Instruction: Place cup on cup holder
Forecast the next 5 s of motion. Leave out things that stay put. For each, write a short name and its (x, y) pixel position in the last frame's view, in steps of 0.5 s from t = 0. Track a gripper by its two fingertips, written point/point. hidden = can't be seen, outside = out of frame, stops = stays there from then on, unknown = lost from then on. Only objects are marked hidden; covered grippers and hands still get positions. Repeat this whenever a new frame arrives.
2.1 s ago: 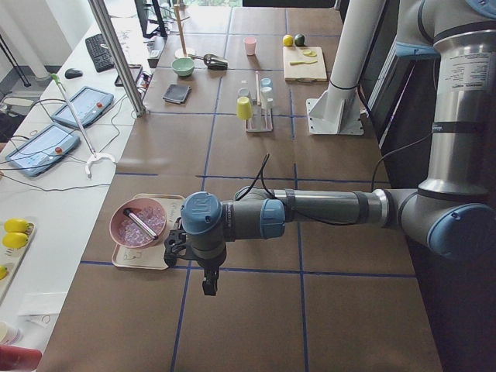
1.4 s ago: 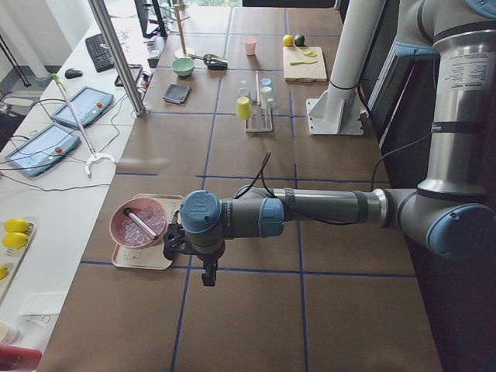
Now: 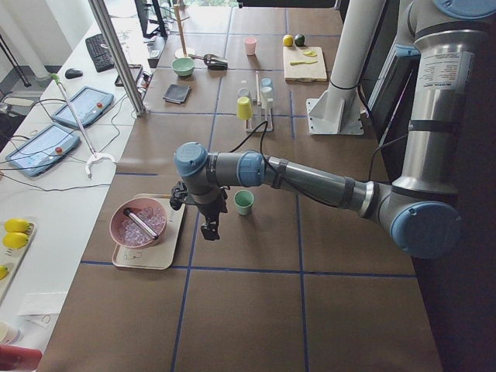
robot's left gripper: (216, 234)/(224, 210) (209, 190)/(219, 171) (213, 183)/(223, 166) (213, 189)/(223, 173) (220, 197)/(229, 181) (226, 199)/(234, 183) (233, 202)/(241, 185) (238, 207)/(246, 190) (243, 212)/(250, 195) (250, 216)/(256, 199) (252, 215)/(258, 199)
robot's right gripper: (240, 10)/(241, 4) (228, 22)/(230, 15) (227, 31)/(229, 25) (233, 39)/(234, 33) (236, 41)/(237, 36) (241, 46)/(242, 40) (245, 49)/(246, 43) (248, 51)/(249, 44) (250, 50)/(250, 44) stops

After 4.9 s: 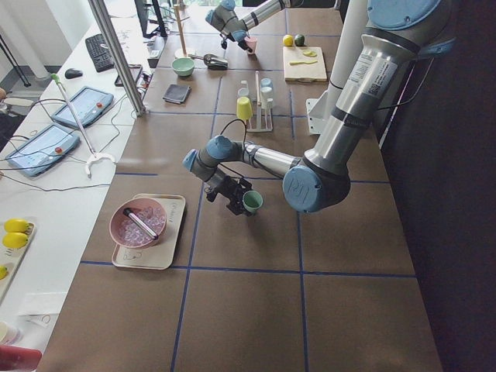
green cup: (252, 202) (254, 202) (255, 201) (249, 188) (239, 170) (229, 152) (224, 138) (220, 124) hidden hidden hidden
pink cup: (251, 45) (249, 42) (247, 39) (240, 33) (232, 25) (224, 17) (219, 18) (216, 20) (211, 18) (205, 13) (209, 21)
robot's left gripper: (252, 215)/(258, 199) (253, 216)/(259, 200) (256, 215)/(261, 202) (255, 209)/(258, 197) (242, 192)/(247, 179) (226, 165)/(235, 154) (211, 146)/(223, 138) (208, 120)/(221, 115) (216, 96)/(230, 92) (229, 87)/(243, 85) (256, 76)/(270, 74)
robot's right gripper: (253, 52)/(252, 46) (254, 51)/(253, 46) (252, 48)/(251, 44) (241, 35)/(241, 31) (232, 22)/(231, 19) (224, 20)/(221, 19) (222, 23)/(216, 23) (220, 26)/(211, 26) (212, 22)/(204, 20) (205, 17)/(198, 14) (209, 23)/(200, 22)

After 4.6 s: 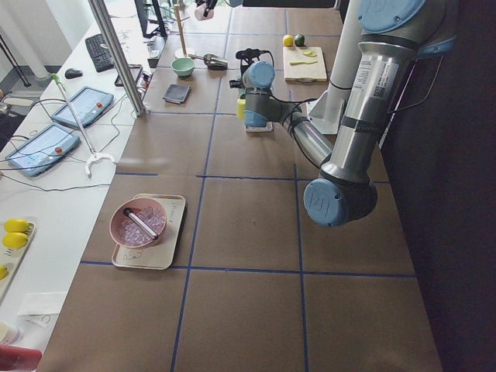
green cup: hidden hidden hidden (274, 77) (269, 80) (266, 83) (265, 86) (265, 89) (266, 94) (267, 101) (268, 106)
pink cup: (204, 12) (210, 23) (216, 34) (223, 44) (231, 57) (237, 65) (240, 69) (244, 73) (245, 77) (246, 81) (247, 84)
robot's left gripper: (232, 87)/(247, 85) (259, 74)/(273, 73) (271, 73)/(285, 70) (264, 77)/(278, 75) (260, 79)/(272, 77) (258, 84)/(271, 82) (259, 87)/(271, 85) (258, 90)/(271, 88) (257, 90)/(274, 87) (254, 84)/(272, 80) (249, 66)/(268, 62)
robot's right gripper: (205, 17)/(197, 14) (211, 26)/(202, 25) (224, 42)/(212, 40) (227, 48)/(214, 45) (238, 62)/(224, 59) (247, 71)/(233, 69) (251, 76)/(237, 75) (251, 77)/(238, 75) stops

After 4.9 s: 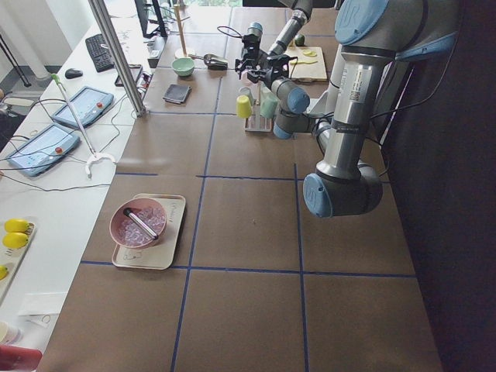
robot's left gripper: (249, 69)/(268, 65) (248, 71)/(266, 68) (241, 86)/(258, 81) (236, 107)/(252, 101) (234, 136)/(248, 127) (230, 163)/(240, 147) (226, 191)/(232, 173) (224, 231)/(226, 208) (233, 267)/(233, 240) (236, 276)/(235, 248) (233, 273)/(235, 245)
robot's right gripper: (253, 79)/(240, 78) (254, 78)/(238, 77) (249, 73)/(231, 70) (233, 63)/(216, 61) (221, 69)/(207, 67) (216, 71)/(205, 67) (217, 72)/(210, 66) (217, 65)/(214, 57) (219, 56)/(217, 47) (221, 36)/(221, 28) (233, 14)/(237, 8)

